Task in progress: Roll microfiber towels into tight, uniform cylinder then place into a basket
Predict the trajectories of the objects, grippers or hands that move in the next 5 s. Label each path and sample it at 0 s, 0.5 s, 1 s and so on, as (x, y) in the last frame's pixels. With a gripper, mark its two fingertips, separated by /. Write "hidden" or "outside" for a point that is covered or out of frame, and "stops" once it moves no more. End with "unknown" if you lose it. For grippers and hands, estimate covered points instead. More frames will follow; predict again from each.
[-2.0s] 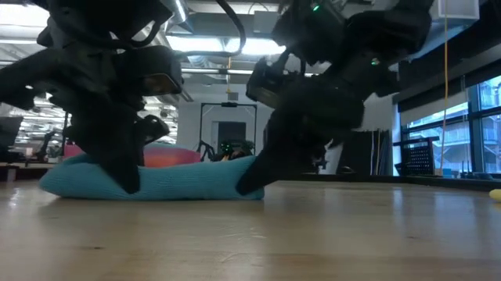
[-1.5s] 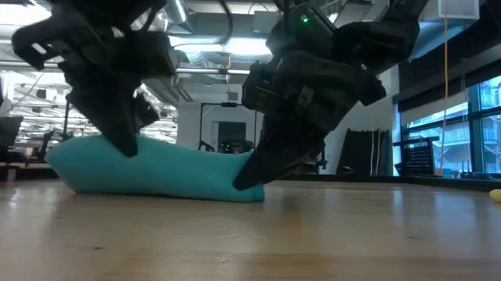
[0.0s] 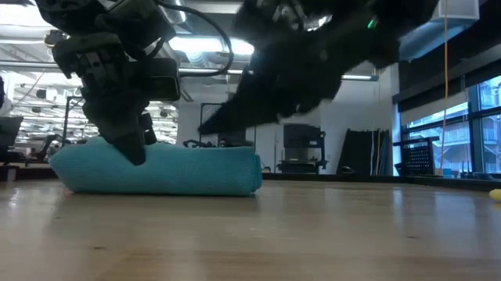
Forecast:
teal microfiber towel: (155, 169) (156, 169) (158, 169) (158, 170) (159, 170) (159, 170) (161, 173) (170, 174) (168, 176) (172, 178) (177, 178)
robot's left gripper: (142, 165)/(142, 165) (145, 164)/(145, 164) (147, 165)/(147, 165) (152, 165)/(152, 165) (161, 162)/(155, 156) (170, 134)/(162, 129) (171, 167)/(157, 180) (185, 162)/(173, 182) (185, 172)/(169, 196) (186, 176)/(172, 203) (190, 152)/(174, 181)
robot's right gripper: (201, 124)/(203, 123) (197, 155)/(198, 154) (181, 119)/(182, 119) (187, 168)/(188, 168) (189, 171)/(190, 171) (191, 173)/(192, 173) (191, 173)/(192, 173) (192, 175)/(193, 175) (192, 175)/(194, 176) (193, 176)/(195, 176) (198, 177)/(200, 178)

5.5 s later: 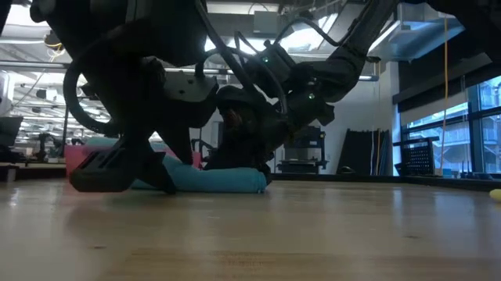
teal microfiber towel: (182, 178) (188, 179) (195, 179) (198, 173) (189, 143) (180, 112) (170, 91) (157, 108) (145, 124) (135, 137) (135, 140)
robot's left gripper: (187, 169)/(171, 197) (189, 176)/(181, 192) (194, 171)/(182, 195) (198, 177)/(190, 195) (193, 193)/(193, 194) (186, 167)/(186, 167) (170, 73)/(170, 73) (166, 80)/(166, 80) (152, 116)/(152, 116) (140, 134)/(140, 134) (138, 146)/(137, 149)
robot's right gripper: (203, 178)/(205, 180) (204, 177)/(205, 180) (205, 179)/(206, 181) (203, 177)/(205, 179) (207, 166)/(208, 168) (236, 104)/(238, 111) (259, 47)/(259, 54) (260, 54)/(260, 58) (261, 49)/(259, 54) (260, 46)/(258, 51) (257, 41)/(255, 46)

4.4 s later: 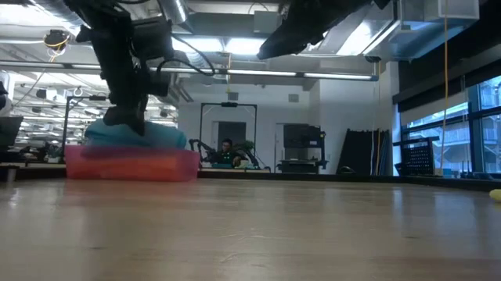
yellow microfiber towel: (498, 194) (498, 194) (498, 194) (498, 194) (498, 194) (498, 194) (498, 194) (489, 197) (469, 196) (443, 192) (423, 189)
robot's left gripper: (141, 131)/(141, 131) (137, 147)/(137, 148) (144, 126)/(143, 132) (169, 49)/(172, 46) (174, 3)/outside (195, 39)/(193, 21) (208, 57)/(206, 38) (208, 39)/(204, 16) (208, 39)/(205, 16) (203, 35)/(198, 7) (203, 40)/(198, 13)
robot's right gripper: (260, 47)/(258, 52) (257, 42)/(255, 46) (257, 42)/(255, 46) (271, 31)/(268, 37) (314, 38)/(304, 48) (397, 88)/(382, 101) outside outside (362, 146)/(359, 157) outside/(335, 13) (379, 124)/(379, 135)

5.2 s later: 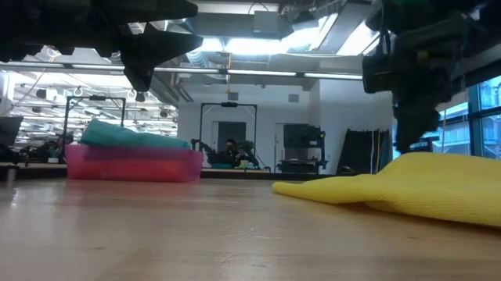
yellow microfiber towel: (423, 189) (418, 187) (416, 187) (421, 190) (413, 189) (381, 180) (360, 165) (356, 162) stops
robot's left gripper: (202, 40)/(198, 14) (203, 47)/(198, 22) (211, 57)/(210, 35) (212, 62)/(211, 42) (212, 62)/(211, 42) (212, 63)/(211, 43) (219, 87)/(225, 74) (239, 88)/(242, 74) (247, 97)/(244, 79) (275, 98)/(271, 77) (265, 118)/(261, 100)
robot's right gripper: (398, 136)/(398, 146) (395, 143)/(391, 155) (348, 94)/(348, 95) (370, 150)/(368, 162) (346, 175)/(344, 185) (307, 143)/(307, 144) (277, 90)/(276, 90) (283, 84)/(282, 85) (284, 83)/(283, 84) (285, 84)/(284, 84) (293, 101)/(292, 102)

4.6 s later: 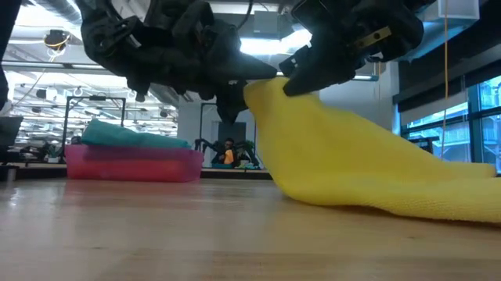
yellow microfiber towel: (356, 162) (352, 159) (348, 157) (336, 149) (293, 120) (245, 155) (238, 152) (230, 150) (232, 151) (235, 150) (253, 135)
robot's left gripper: (279, 96)/(275, 76) (266, 117)/(262, 100) (266, 112)/(264, 101) (251, 56)/(251, 56) (209, 33)/(209, 33) (206, 27)/(206, 27) (210, 35)/(210, 35) (212, 42)/(212, 42) stops
robot's right gripper: (287, 86)/(286, 87) (294, 101)/(293, 102) (298, 104)/(296, 104) (341, 82)/(313, 101) (407, 34)/(347, 76) (343, 47)/(309, 75) (247, 119)/(240, 123) (177, 152)/(192, 133) (169, 181)/(186, 157) (176, 174)/(177, 172) (264, 77)/(264, 77)

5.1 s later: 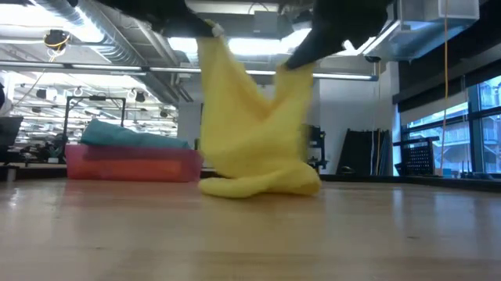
yellow microfiber towel: (257, 131) (281, 95) (288, 101) (294, 123) (302, 142) (310, 161) (315, 176) (317, 187) stops
robot's left gripper: (215, 36)/(215, 36) (223, 5)/(223, 5) (224, 13)/(224, 13) (195, 45)/(195, 45) (163, 74)/(163, 74) (215, 109)/(215, 109) (223, 162)/(223, 162) (227, 150)/(230, 153) (232, 116)/(236, 114) (238, 135)/(243, 133) (252, 133)/(258, 130)
robot's right gripper: (285, 65)/(285, 65) (335, 8)/(335, 8) (342, 4)/(342, 4) (395, 52)/(395, 52) (485, 41)/(484, 41) (394, 114)/(393, 114) (382, 149)/(382, 148) (374, 153)/(378, 150) (355, 130)/(358, 129) (339, 126)/(340, 129) (340, 157)/(341, 157)

